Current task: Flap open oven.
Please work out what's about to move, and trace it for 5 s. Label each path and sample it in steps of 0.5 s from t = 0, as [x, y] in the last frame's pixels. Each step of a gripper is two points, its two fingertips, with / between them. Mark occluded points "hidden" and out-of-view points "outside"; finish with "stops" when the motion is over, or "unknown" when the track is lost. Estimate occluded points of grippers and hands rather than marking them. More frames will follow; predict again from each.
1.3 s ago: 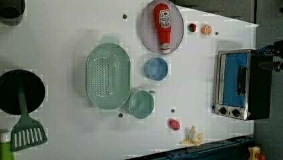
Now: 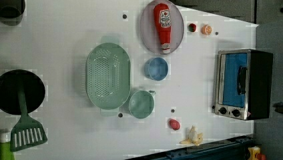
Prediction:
blue oven door with black handle: [234, 80] [234, 80] [234, 80] [234, 80] [234, 80] [234, 80] [234, 80] [229, 79] [220, 79] [214, 78] [213, 78]
robot gripper: [275, 110]/[273, 106] outside outside [261, 85]/[260, 84] [250, 83]/[252, 82] [242, 82]/[246, 82] [240, 82]/[243, 82] [230, 82]/[231, 82] [213, 81]/[211, 82] [206, 79]/[203, 78] [217, 73]/[216, 70]

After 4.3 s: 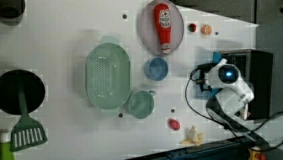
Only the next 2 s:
robot gripper: [202, 81]/[199, 81] [213, 75]/[211, 73] [224, 70]/[224, 64] [253, 74]/[253, 69] [280, 84]/[279, 80]

